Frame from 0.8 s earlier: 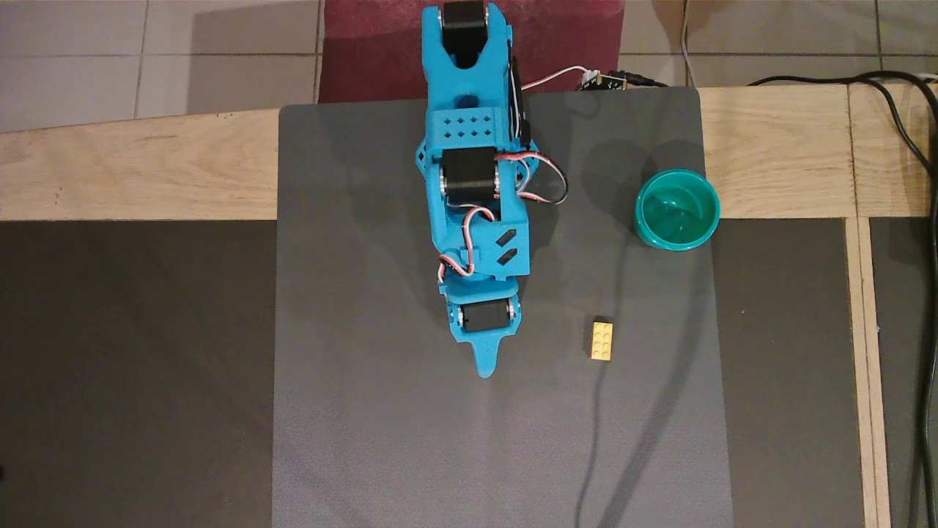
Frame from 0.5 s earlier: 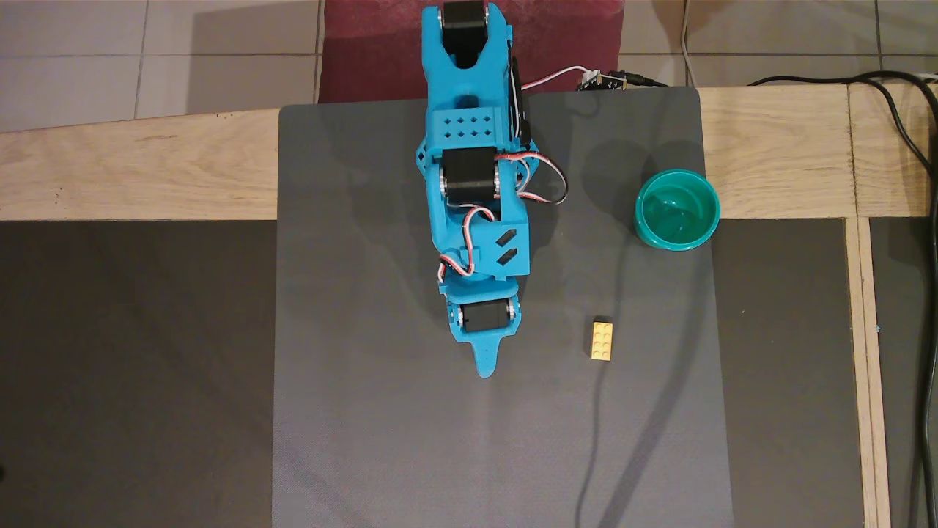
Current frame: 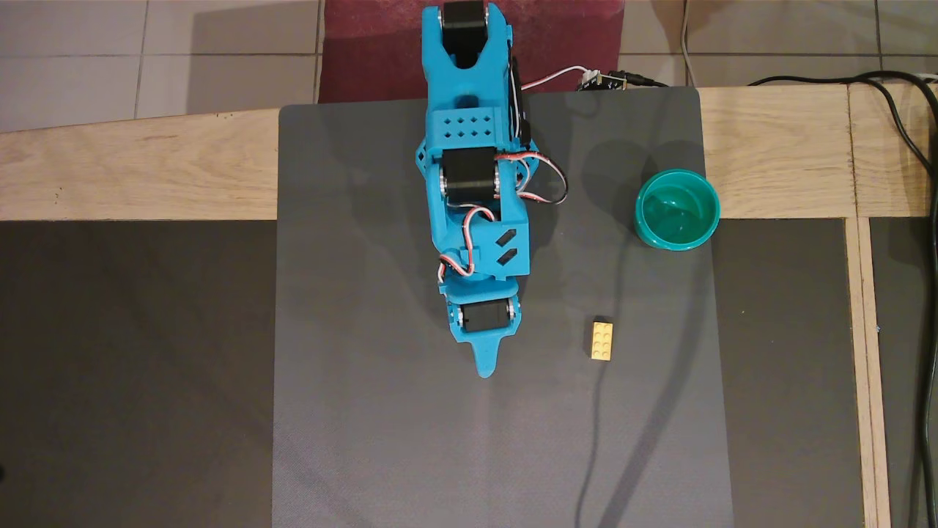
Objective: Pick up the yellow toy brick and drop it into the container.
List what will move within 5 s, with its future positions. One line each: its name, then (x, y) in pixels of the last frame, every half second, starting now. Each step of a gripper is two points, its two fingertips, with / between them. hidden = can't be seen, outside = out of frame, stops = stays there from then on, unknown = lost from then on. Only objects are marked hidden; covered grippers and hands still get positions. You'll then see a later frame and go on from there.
blue robot gripper: (485, 375)/(485, 362) (504, 361)/(503, 350) (524, 346)/(521, 338) (548, 333)/(543, 325) (578, 324)/(569, 318) (593, 326)/(577, 321) (603, 330)/(581, 326) (613, 334)/(584, 332) (612, 337)/(588, 336) (626, 320)/(603, 322) (645, 299)/(621, 302)

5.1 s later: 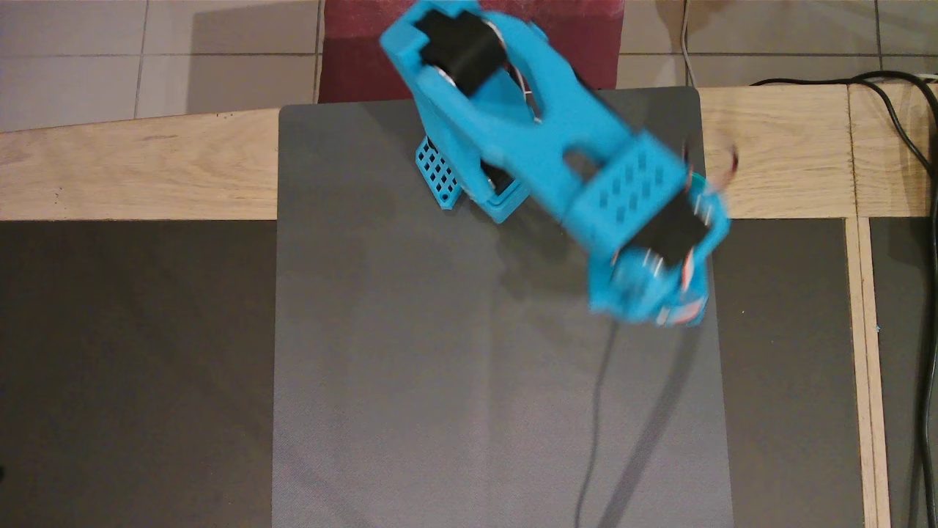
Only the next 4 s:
yellow toy brick: hidden (670, 219) (677, 214) (686, 192) (675, 212) hidden (661, 220) stops
blue robot gripper: (654, 280)/(630, 285) (682, 211)/(658, 216) (689, 207)/(665, 211) (703, 181)/(676, 188) (714, 176)/(676, 189) (715, 213)/(676, 223) (594, 313)/(577, 307) (499, 360)/(497, 347) (475, 356)/(474, 345)

